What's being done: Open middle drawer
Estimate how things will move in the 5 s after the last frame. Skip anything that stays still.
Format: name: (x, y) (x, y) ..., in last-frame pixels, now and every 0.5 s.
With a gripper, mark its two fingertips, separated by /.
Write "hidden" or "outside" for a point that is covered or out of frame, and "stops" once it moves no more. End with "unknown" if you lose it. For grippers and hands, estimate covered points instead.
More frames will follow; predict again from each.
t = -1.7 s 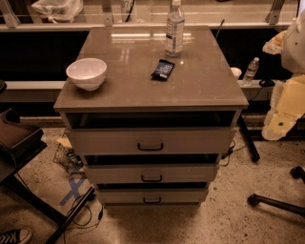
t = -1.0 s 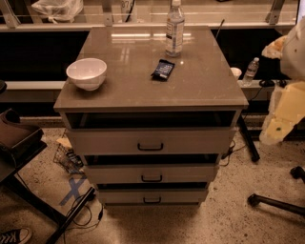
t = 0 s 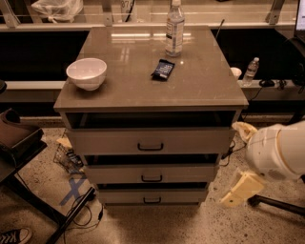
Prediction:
robot gripper: (233, 125)/(223, 203) (229, 123)/(217, 199) (218, 132)/(204, 202) (205, 145)/(189, 209) (192, 158)/(174, 215) (192, 168)/(176, 221) (192, 177)/(178, 227) (190, 172)/(176, 222) (185, 163)/(174, 212) (185, 161)/(174, 210) (184, 160)/(174, 205)

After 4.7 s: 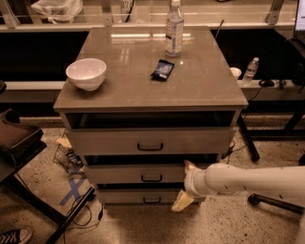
gray drawer with black handle: (151, 172) (151, 172) (151, 172) (151, 172) (151, 175) (151, 178) (151, 178) (151, 180) (151, 181) (151, 182) (151, 183)
robot gripper: (185, 161)/(174, 210) (184, 160)/(174, 203) (182, 159)/(174, 197) (183, 159)/(176, 189) (185, 167)/(183, 182) (185, 171)/(183, 184) (185, 172)/(183, 185) (186, 175)/(183, 188) (186, 176)/(183, 189) (187, 180)/(185, 192) (188, 185)/(186, 197)

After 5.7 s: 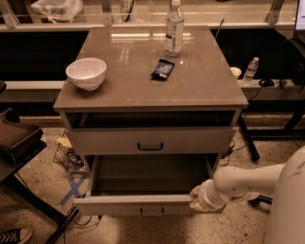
gray drawer with black handle: (150, 187) (150, 189) (151, 190) (151, 190) (151, 191) (151, 191) (151, 191) (151, 191) (151, 192) (151, 193) (151, 195)
robot gripper: (191, 193)/(190, 205) (192, 198)/(192, 210) (193, 200)/(193, 212) (193, 201)/(193, 213) (193, 202)/(193, 214) (198, 191)/(197, 227) (200, 183)/(198, 234) (200, 184)/(198, 232) (196, 193)/(195, 226) (193, 203)/(192, 220) (192, 210)/(192, 222)

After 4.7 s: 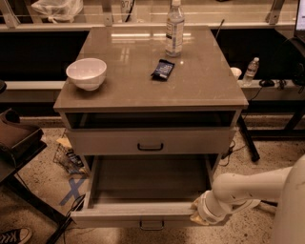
gray drawer with black handle: (151, 193) (151, 196) (151, 198) (151, 202) (151, 206) (150, 208) stops
robot gripper: (192, 206)/(191, 218) (193, 211)/(192, 224) (194, 217)/(193, 230) (196, 226)/(196, 239) (199, 237)/(201, 242) (204, 242)/(205, 242) (207, 242)/(206, 242) (207, 235)/(209, 242) (207, 228)/(212, 242) (208, 223)/(216, 242) (211, 205)/(228, 242)

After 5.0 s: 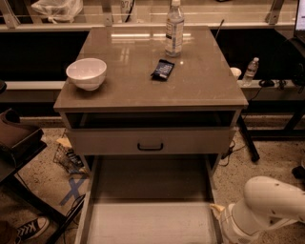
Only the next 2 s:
robot gripper: (211, 205)/(228, 242) (210, 192)/(231, 242) (209, 179)/(234, 242) (213, 150)/(240, 218) (222, 119)/(252, 183)

